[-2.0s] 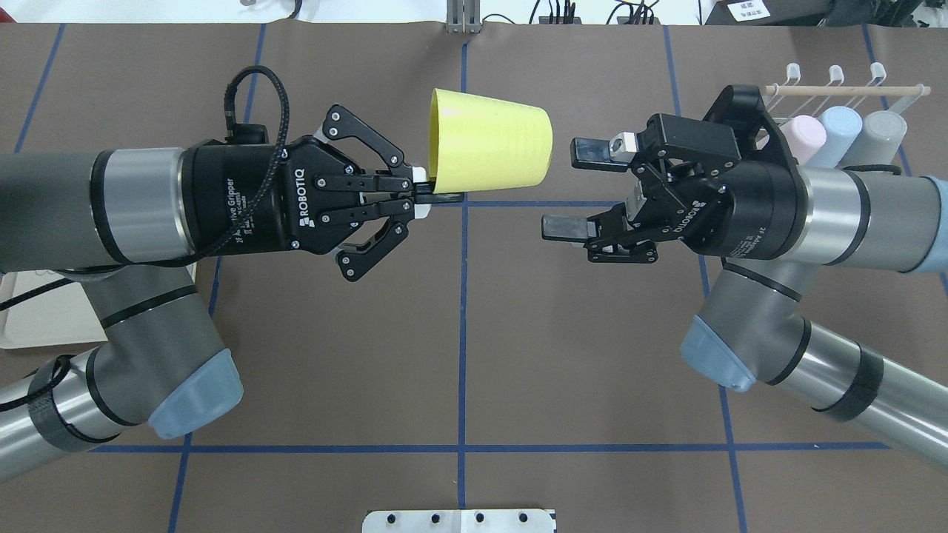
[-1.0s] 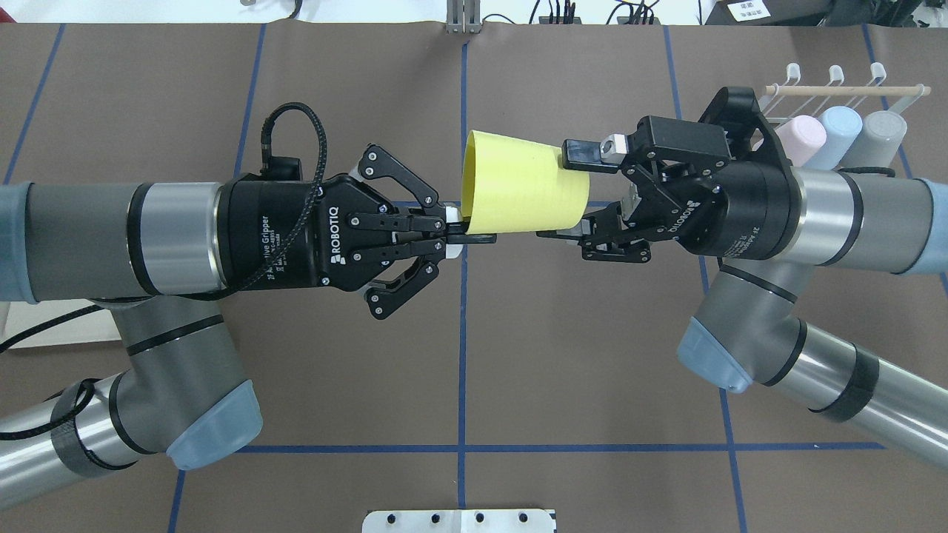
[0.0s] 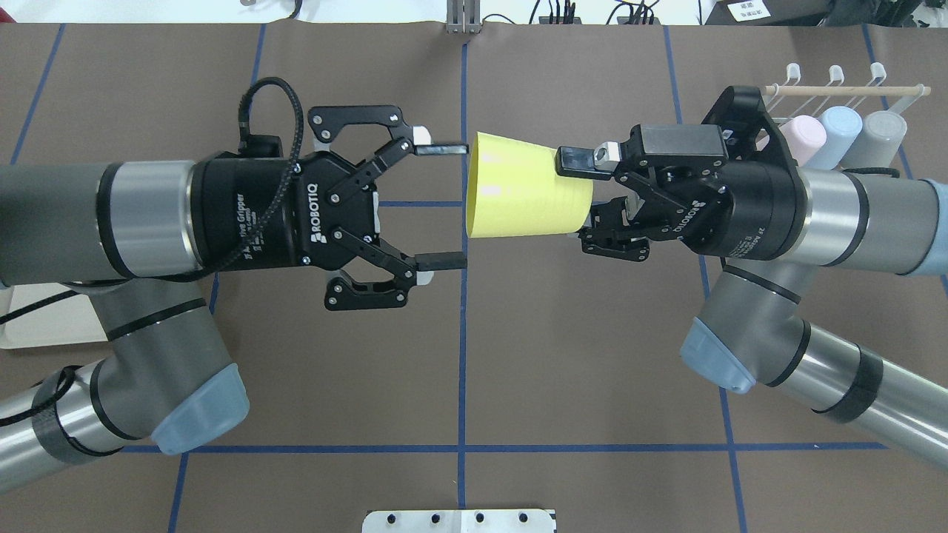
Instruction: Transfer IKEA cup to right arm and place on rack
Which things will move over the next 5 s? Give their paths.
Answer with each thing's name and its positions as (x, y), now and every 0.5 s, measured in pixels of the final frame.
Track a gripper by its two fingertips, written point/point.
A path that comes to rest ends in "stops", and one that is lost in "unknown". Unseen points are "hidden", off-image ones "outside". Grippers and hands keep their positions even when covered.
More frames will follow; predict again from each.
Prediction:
yellow cup: (527, 187) (521, 173) (551, 142) (638, 92) (725, 55) (799, 23) (804, 30) (808, 39) (809, 47) (804, 58) (799, 72)
robot's left gripper: (474, 248)/(473, 161) (378, 192)/(374, 89) (329, 177)/(343, 96) (254, 158)/(286, 103) (147, 158)/(200, 129) (108, 171)/(165, 152) (105, 173)/(162, 153) (105, 173)/(162, 152) (106, 173)/(162, 152) (105, 174)/(162, 154) (76, 201)/(135, 186)
robot's right gripper: (554, 166)/(535, 214) (544, 159)/(534, 199) (545, 138)/(559, 162) (637, 80)/(663, 94) (730, 43)/(765, 46) (787, 19)/(827, 12) (805, 3)/outside (807, 19)/(844, 13) (797, 37)/(834, 30) (793, 51)/(828, 43) (786, 66)/(821, 59)

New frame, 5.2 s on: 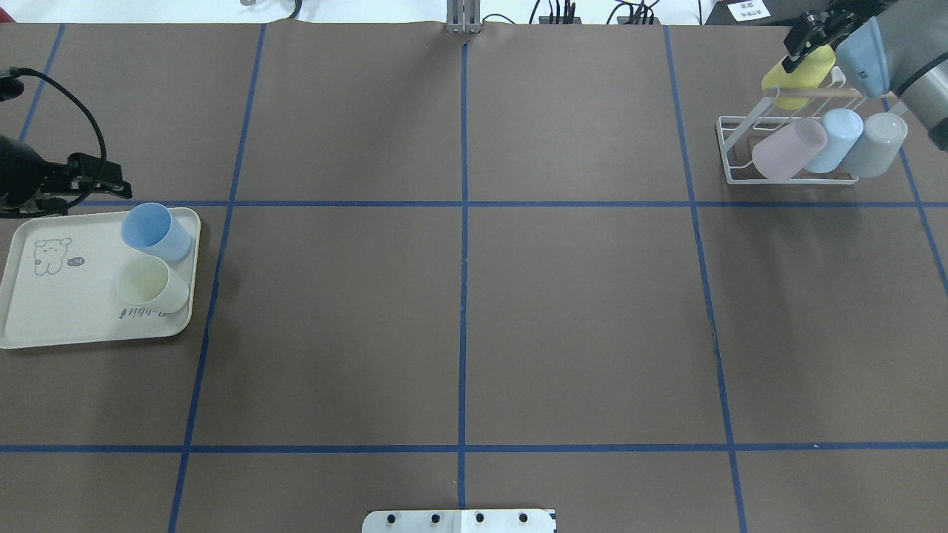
yellow cup: (797, 77) (791, 80) (784, 83) (779, 86) (779, 86) (779, 86) (779, 86) hidden (779, 86) stops
white cup: (154, 284) (154, 284) (154, 284) (154, 286) (159, 289) (199, 243) (320, 228) (396, 225) (418, 205) (422, 162) (429, 156)
robot's left gripper: (65, 215)/(125, 200) (71, 262)/(131, 250) (93, 290)/(148, 281) (107, 294)/(142, 288) (129, 297)/(130, 296) (160, 256)/(162, 256) (289, 240)/(290, 240) (366, 244)/(367, 243) (393, 228)/(394, 227) (395, 194)/(395, 191) (401, 192)/(401, 189)
robot's right gripper: (785, 70)/(821, 62) (776, 66)/(826, 55) (774, 58)/(824, 48) (777, 33)/(827, 24) outside (734, 54)/(788, 61) (638, 98)/(693, 119) (567, 124)/(605, 163) (539, 175)/(550, 214) (535, 206)/(524, 248) (510, 197)/(495, 243)

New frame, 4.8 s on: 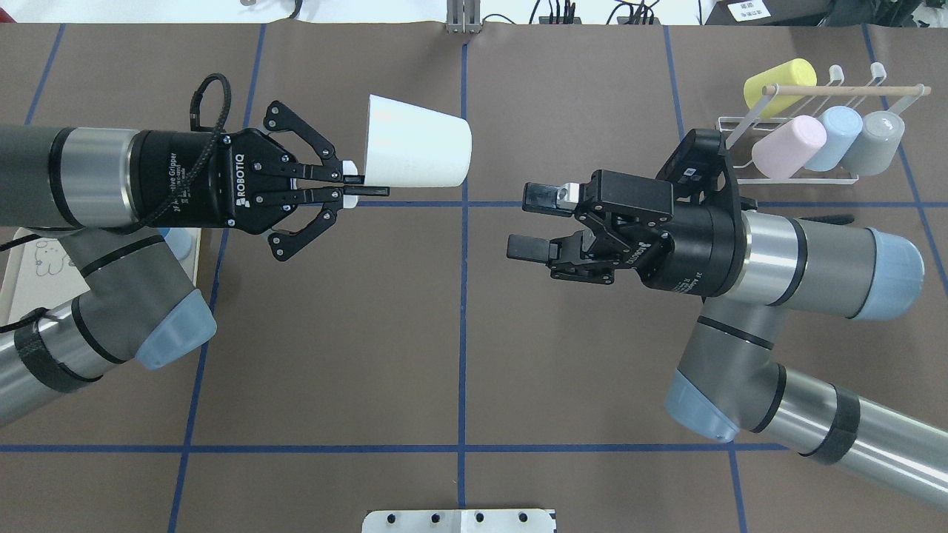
white cup: (418, 145) (440, 167) (457, 186) (463, 197) (467, 205) (473, 200) (485, 189) (513, 154) (602, 84) (761, 33) (843, 7)
robot's left gripper: (392, 186)/(392, 184) (417, 207)/(417, 204) (432, 232)/(432, 229) (437, 244)/(437, 241) (438, 248)/(439, 245) (438, 251)/(438, 244) (393, 255)/(394, 176) (285, 223)/(292, 140) (234, 172)/(257, 109) (195, 150)/(232, 102) (158, 152)/(199, 112)
robot's right gripper: (524, 201)/(510, 245) (501, 197)/(487, 243) (497, 195)/(482, 241) (491, 192)/(478, 236) (489, 190)/(477, 234) (484, 195)/(474, 231) (490, 190)/(479, 226) (524, 147)/(524, 177) (616, 60)/(639, 83) (747, 15)/(784, 20) outside

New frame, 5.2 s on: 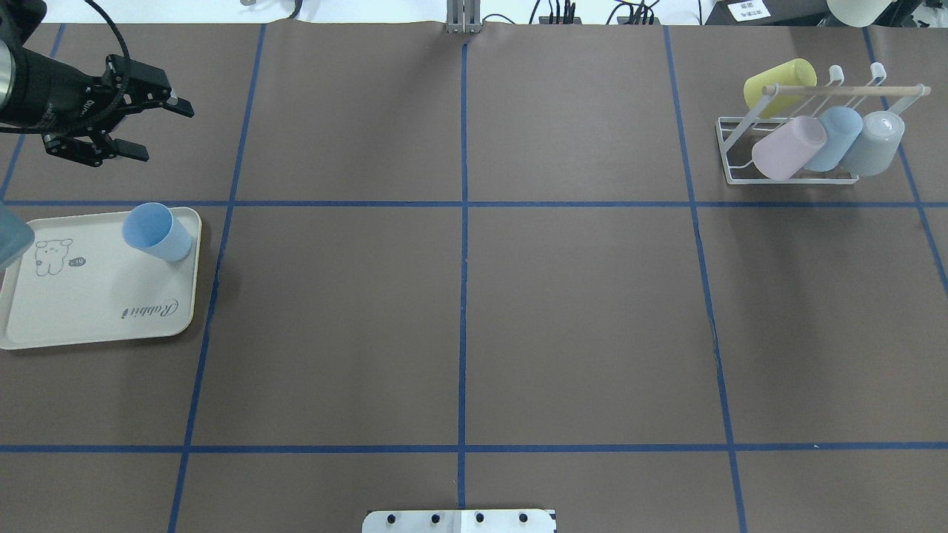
white cup: (862, 0) (863, 19) (858, 37) (855, 47) (850, 59) (846, 71) (840, 78) (827, 87) stops
robot's left gripper: (151, 153)/(192, 112) (146, 155)/(187, 115) (146, 155)/(187, 115) (147, 156)/(188, 116) (148, 156)/(188, 116) (148, 157)/(188, 116) (146, 158)/(187, 118) (125, 172)/(169, 140) (102, 222)/(156, 202) (98, 243)/(150, 228) (124, 243)/(143, 237)
robot's right gripper: outside (852, 11)/(891, 1) (845, 31)/(882, 21) (843, 41)/(880, 32) (839, 52)/(875, 43) (831, 66)/(866, 57) (823, 75)/(859, 65) (816, 66)/(865, 54) (815, 45)/(862, 36) stops

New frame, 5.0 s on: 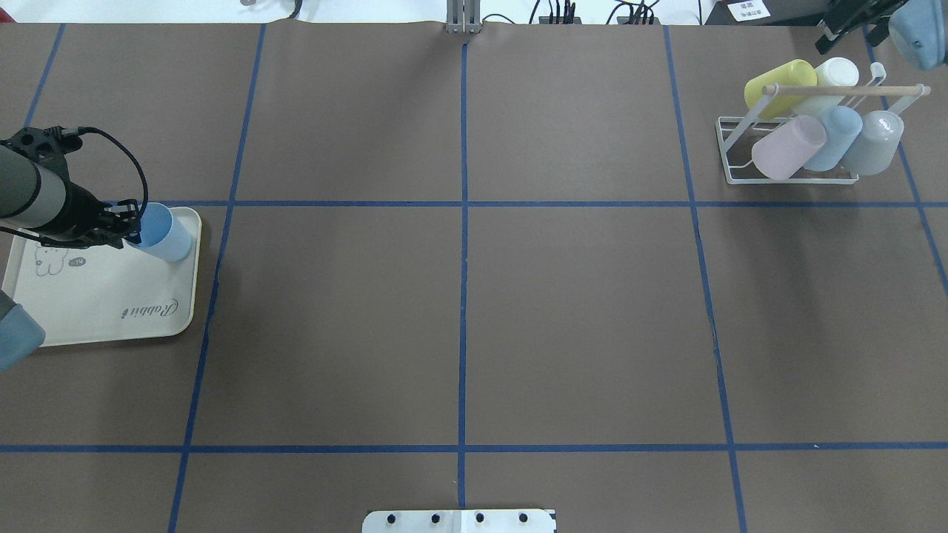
light blue cup: (157, 232) (180, 209) (272, 170) (406, 201) (462, 156) (458, 136) (457, 159) (474, 194) (478, 204) stops
robot's left gripper: (126, 243)/(143, 238) (145, 216)/(146, 216) (235, 181)/(236, 180) (377, 220)/(379, 218) (442, 193)/(442, 190) (424, 173)/(424, 171) (434, 207)/(434, 204) (451, 242)/(451, 239) stops
robot's right gripper: (818, 50)/(865, 43) (786, 32)/(836, 31) (694, 57)/(752, 73) (590, 66)/(639, 107) (577, 121)/(597, 168) (571, 166)/(562, 214) (542, 168)/(529, 220) (517, 170)/(505, 222) (511, 173)/(499, 226) (507, 176)/(494, 227) (496, 187)/(487, 226)

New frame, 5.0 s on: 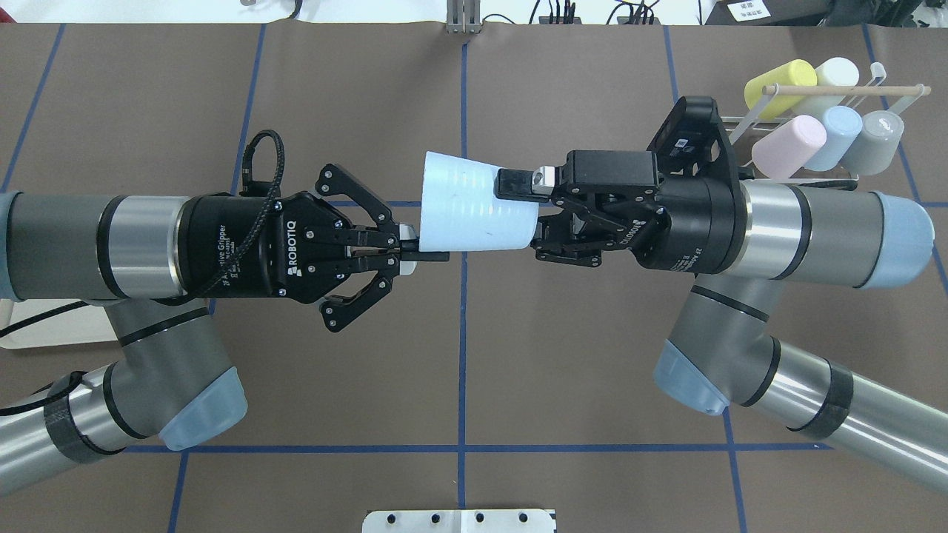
light blue cup: (477, 204) (474, 204) (538, 144) (608, 75) (699, 27) (823, 15) (901, 11) (912, 37) (912, 32) (907, 30) (902, 33)
robot's left gripper: (451, 249)/(451, 246) (444, 262)/(444, 233) (374, 239)/(365, 136) (305, 213)/(313, 139) (162, 162)/(193, 121) (36, 135)/(86, 122) outside outside stops
robot's right gripper: (495, 188)/(487, 226) (496, 187)/(487, 224) (519, 158)/(509, 197) (583, 54)/(590, 91) outside/(712, 28) outside outside (907, 23)/(943, 18) (905, 21)/(940, 16) (900, 16)/(934, 13) (891, 25)/(924, 22)

